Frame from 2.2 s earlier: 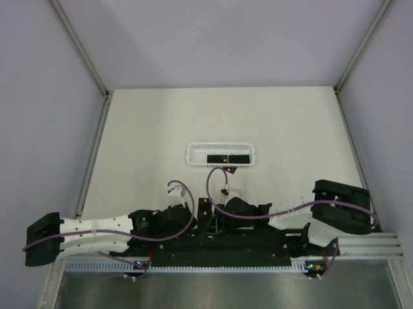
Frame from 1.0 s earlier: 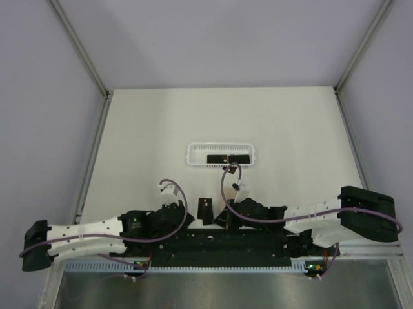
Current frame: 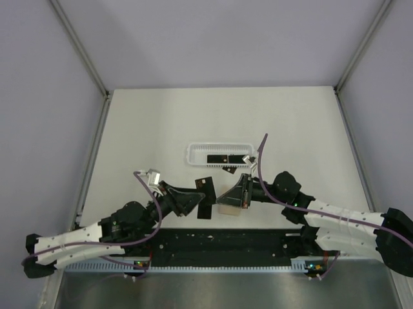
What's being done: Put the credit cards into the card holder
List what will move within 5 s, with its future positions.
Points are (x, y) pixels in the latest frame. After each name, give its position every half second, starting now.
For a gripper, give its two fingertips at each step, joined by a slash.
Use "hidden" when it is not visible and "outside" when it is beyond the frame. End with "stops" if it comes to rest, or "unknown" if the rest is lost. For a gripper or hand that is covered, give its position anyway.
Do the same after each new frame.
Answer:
black credit card: (206, 191) (210, 193) (214, 196) (216, 198) (224, 190) (229, 187) (236, 194) (246, 199) (247, 201) (244, 201) (242, 201)
robot's left gripper: (199, 190)/(204, 194) (209, 196)/(209, 196) (215, 201)/(215, 201) (217, 201)/(217, 201) (209, 193)/(214, 198) (199, 193)/(206, 194) (207, 195)/(212, 196) (214, 195)/(219, 197) (216, 196)/(219, 197) (216, 197)/(219, 198) (214, 198)/(216, 199)
robot's right gripper: (217, 200)/(217, 200) (218, 202)/(220, 200) (222, 197)/(224, 193) (220, 196)/(220, 195) (223, 190)/(223, 190) (229, 184)/(229, 184) (237, 193)/(237, 193) (247, 195)/(247, 195) (248, 200)/(248, 200) (244, 200)/(244, 200) (243, 199)/(243, 199)

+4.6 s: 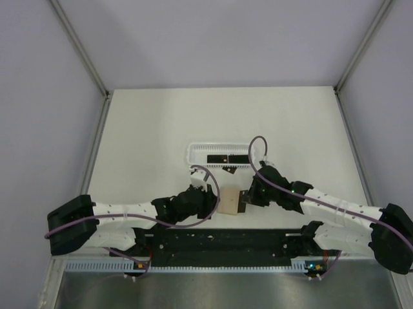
black credit card: (243, 201) (241, 200) (236, 198) (233, 195) (234, 197) (237, 198) (237, 198) hidden hidden (237, 198) (237, 198)
tan card holder with blue sleeves: (229, 200) (227, 199) (227, 197) (231, 196) (234, 198) stops
robot's left gripper: (216, 197)/(219, 198) (212, 199)/(214, 199) (213, 202)/(214, 202) (220, 204)/(221, 204) (224, 206)/(224, 206) (213, 197)/(213, 197) (234, 196)/(234, 196) (245, 213)/(245, 213) (239, 206)/(239, 206) (222, 196)/(222, 196) (224, 189)/(224, 189)
robot's right gripper: (244, 200)/(244, 200) (243, 199)/(243, 199) (237, 197)/(237, 197) (233, 192)/(233, 192) stops

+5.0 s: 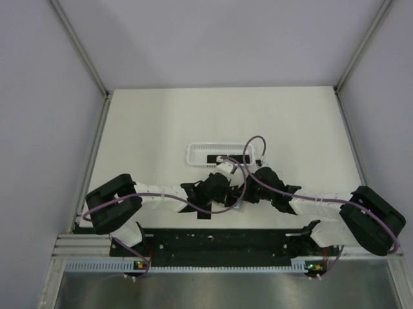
black credit card: (237, 198) (243, 197) (247, 197) (245, 198) (244, 199) (243, 199) (243, 199) (244, 200) (245, 200) (247, 200) (246, 196)
robot's left gripper: (226, 190)/(226, 190) (228, 193)/(228, 193) (229, 193)/(229, 193) (229, 193)/(229, 193) (229, 193)/(229, 193) (228, 191)/(228, 191) (237, 195)/(237, 195) (232, 198)/(232, 198) (226, 197)/(226, 197) stops
robot's right gripper: (234, 194)/(234, 194) (239, 194)/(239, 194) (251, 196)/(251, 196) (251, 198)/(251, 198) (245, 196)/(245, 196) (245, 197)/(245, 197) (245, 196)/(245, 196) (247, 197)/(247, 197) (247, 197)/(247, 197) (249, 197)/(249, 197) (247, 194)/(247, 194)

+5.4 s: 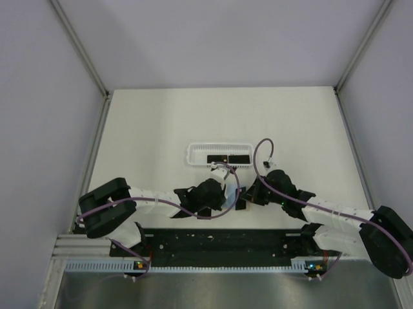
black credit card: (241, 198) (240, 198) (239, 198) (240, 198) (248, 198) (238, 191) (232, 190) (232, 192) (232, 193) (229, 194) (225, 195)
robot's left gripper: (224, 199)/(224, 199) (220, 194)/(220, 194) (221, 182)/(221, 182) (234, 194)/(234, 194) (222, 196)/(222, 196) (220, 196)/(220, 196) (218, 196)/(218, 196) (214, 198)/(214, 198) (209, 197)/(209, 197) stops
robot's right gripper: (242, 196)/(242, 196) (241, 195)/(241, 195) (242, 196)/(242, 196) (242, 196)/(242, 196) (249, 197)/(249, 197) (240, 182)/(240, 182) (234, 191)/(234, 191) (232, 192)/(232, 192) (234, 192)/(234, 192) (232, 193)/(232, 193) (227, 192)/(227, 192)

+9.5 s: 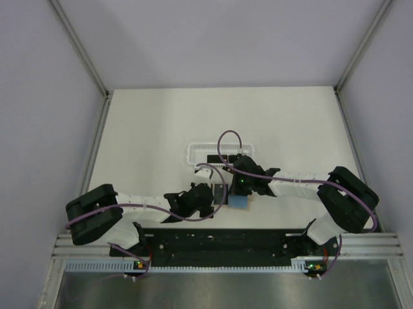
black credit card: (221, 194) (217, 196) (217, 196) (216, 196) (217, 196) (223, 199) (233, 201) stops
tan card holder with blue sleeves: (231, 196) (227, 196) (227, 196) (227, 196) (228, 196) (234, 199) (243, 201) stops
robot's left gripper: (212, 197)/(212, 197) (210, 196)/(210, 196) (205, 197)/(205, 197) (205, 196)/(205, 196) (205, 196)/(205, 196) (206, 196)/(206, 196) (206, 196)/(206, 196) (206, 196)/(206, 196) (207, 200)/(207, 200) (204, 205)/(204, 205) (206, 191)/(206, 191)
robot's right gripper: (229, 193)/(229, 193) (225, 194)/(225, 194) (225, 194)/(225, 194) (223, 195)/(223, 195) (225, 196)/(225, 196) (231, 199)/(231, 199) (241, 201)/(241, 201) (243, 194)/(244, 194) (228, 191)/(231, 191) (226, 194)/(229, 194) (229, 195)/(231, 195)

